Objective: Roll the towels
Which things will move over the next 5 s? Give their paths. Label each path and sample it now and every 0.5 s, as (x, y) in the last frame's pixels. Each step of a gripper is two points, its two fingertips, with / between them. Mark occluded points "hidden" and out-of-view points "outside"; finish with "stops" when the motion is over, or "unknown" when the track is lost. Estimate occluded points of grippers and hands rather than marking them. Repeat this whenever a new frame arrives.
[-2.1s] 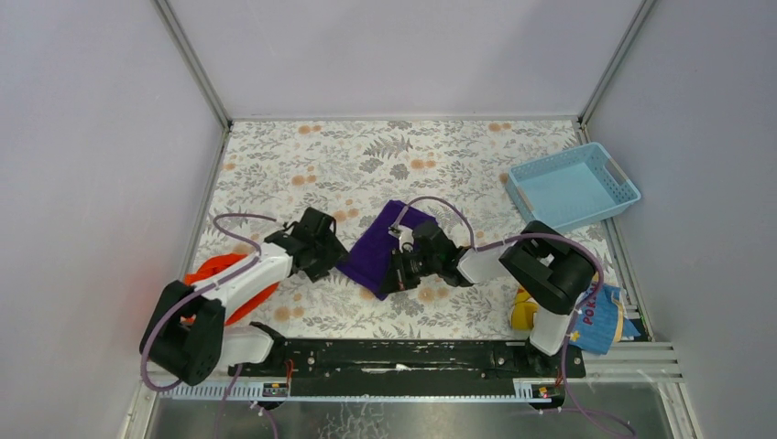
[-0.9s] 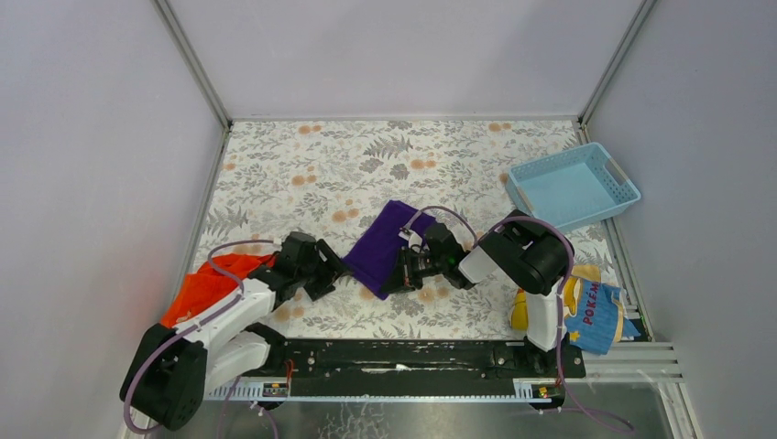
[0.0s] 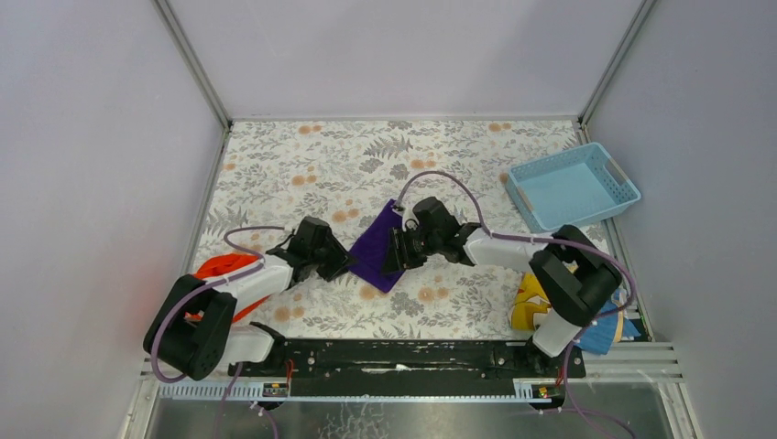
robot's left gripper: (345, 269)/(354, 260) (346, 267)/(355, 259) (347, 266)/(356, 258) (348, 264)/(357, 256) (339, 271)/(350, 262) (323, 279)/(345, 261) (331, 281)/(352, 264) (342, 270)/(357, 259) (346, 265)/(359, 254) stops
robot's right gripper: (381, 271)/(389, 269) (371, 285)/(378, 277) (376, 289)/(383, 280) (377, 290)/(384, 279) (379, 289)/(379, 289) (379, 293)/(379, 293) (379, 287)/(379, 287) (382, 284)/(383, 284) (376, 276)/(388, 264) (376, 289)/(386, 270) (383, 284)/(383, 284)

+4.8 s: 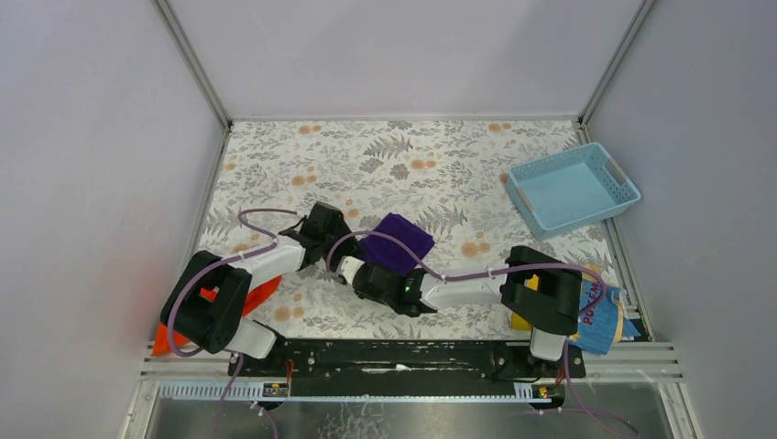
purple towel: (391, 252) (384, 261) (385, 263) (388, 263) (391, 262) (392, 261) (392, 261) (389, 262) (383, 266) stops
robot's left gripper: (351, 262)/(364, 252) (335, 269)/(355, 254) (334, 278)/(355, 260) (348, 274)/(367, 258) (357, 267)/(368, 258) (357, 267)/(368, 258) (358, 267)/(368, 257) (355, 268)/(367, 257) (343, 267)/(363, 247) (346, 278)/(364, 261) (355, 271)/(370, 257)

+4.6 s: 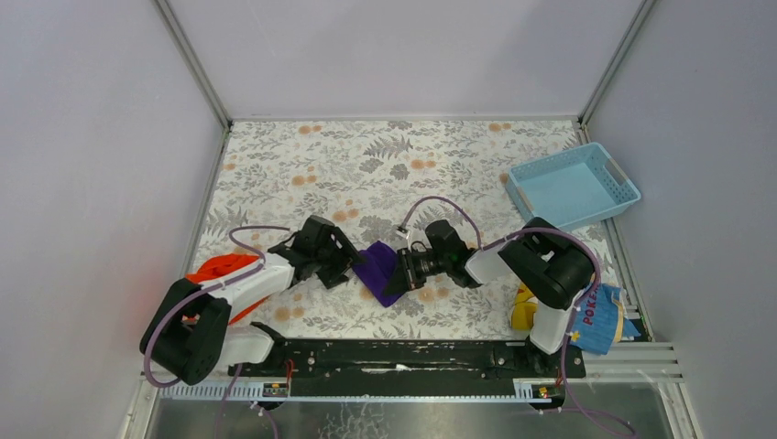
robot's left gripper: (348, 277)/(366, 260) (356, 270)/(371, 256) (356, 270)/(371, 256) (356, 270)/(371, 256) (356, 270)/(371, 256) (342, 270)/(363, 250) (346, 277)/(365, 260) (358, 269)/(370, 258) (361, 266)/(373, 256) (361, 266)/(374, 256) (352, 269)/(373, 253)
robot's right gripper: (384, 292)/(384, 292) (389, 285)/(397, 282) (379, 290)/(396, 269) (384, 299)/(397, 277) (391, 294)/(395, 287) (387, 297)/(390, 291) (384, 297)/(387, 294) (386, 293)/(396, 287) (379, 289)/(396, 266) (384, 297)/(395, 276) (386, 294)/(392, 283)

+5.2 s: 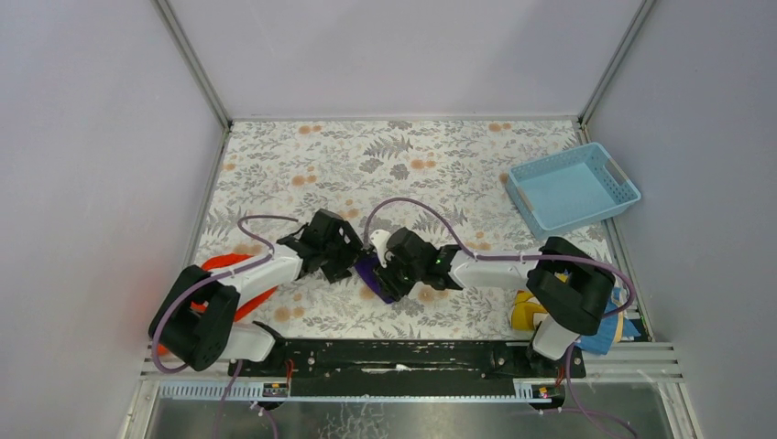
purple towel: (378, 278) (379, 278) (382, 277) (384, 274) (385, 274) hidden (415, 267) (459, 224) (533, 189) (550, 186) (531, 198)
robot's left gripper: (351, 272)/(372, 256) (360, 269)/(371, 259) (366, 265)/(374, 259) (367, 264)/(376, 258) (366, 265)/(376, 258) (360, 266)/(377, 256) (324, 228)/(351, 211) (289, 213)/(323, 200) (277, 224)/(314, 213) (272, 224)/(310, 212) (270, 224)/(307, 212)
robot's right gripper: (382, 294)/(388, 285) (381, 296)/(388, 288) (377, 293)/(394, 270) (373, 296)/(385, 270) (378, 289)/(387, 271) (383, 287)/(390, 275) (401, 288)/(408, 277) (472, 211)/(482, 203) (560, 170)/(569, 162) (546, 198)/(552, 189) (528, 205)/(534, 198)

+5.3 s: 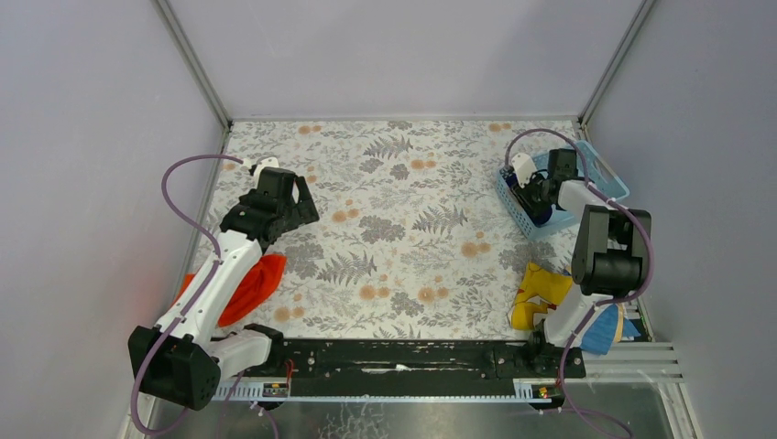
orange towel: (222, 297) (222, 297) (222, 297) (222, 297) (222, 297) (232, 289) (290, 264) (348, 244) (348, 244) stops
robot's left gripper: (270, 224)/(307, 212) (270, 224)/(307, 212) (270, 224)/(307, 212) (269, 224)/(307, 212) (251, 232)/(285, 214) (244, 271)/(263, 247) (348, 238)/(366, 223) (342, 213)/(365, 195) (317, 239)/(342, 223) (316, 238)/(342, 223) (334, 219)/(353, 210)
robot's right gripper: (523, 209)/(529, 202) (517, 212)/(523, 206) (514, 213)/(526, 203) (519, 195)/(537, 183) (508, 180)/(534, 174) (474, 211)/(495, 204) (455, 229)/(475, 220) (427, 259)/(444, 250) (400, 256)/(414, 247) (407, 254)/(407, 254) (418, 260)/(418, 260)

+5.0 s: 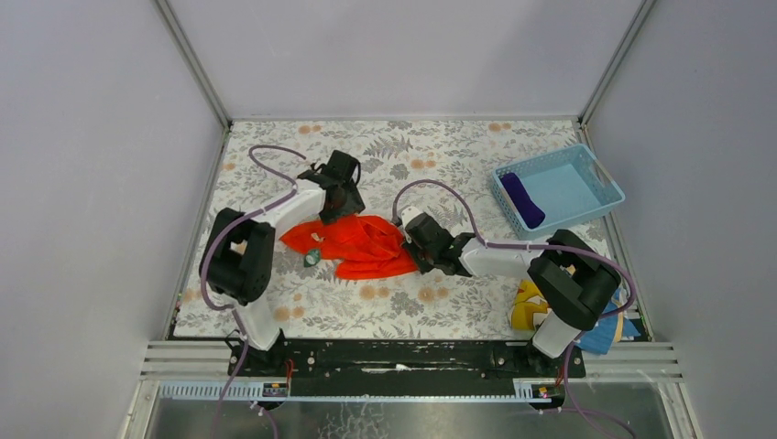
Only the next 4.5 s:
orange towel: (353, 246) (360, 240) (369, 231) (371, 225) (361, 226) (357, 226) (355, 225) (358, 213) (364, 194) (423, 232)
robot's left gripper: (333, 219)/(354, 210) (342, 217)/(351, 213) (309, 182)/(310, 181) (256, 177)/(258, 176) (272, 206)/(274, 205) (268, 207)/(270, 206) (266, 209)/(269, 208) (261, 206)/(264, 204) (246, 163)/(248, 161) (216, 181)/(220, 177)
robot's right gripper: (418, 260)/(418, 260) (417, 261)/(417, 261) (444, 243)/(444, 243) (459, 205)/(462, 205) (411, 234)/(425, 222) (401, 270)/(409, 256) (399, 263)/(404, 253) (416, 244)/(416, 244) (460, 176)/(460, 176) (493, 191)/(493, 191)

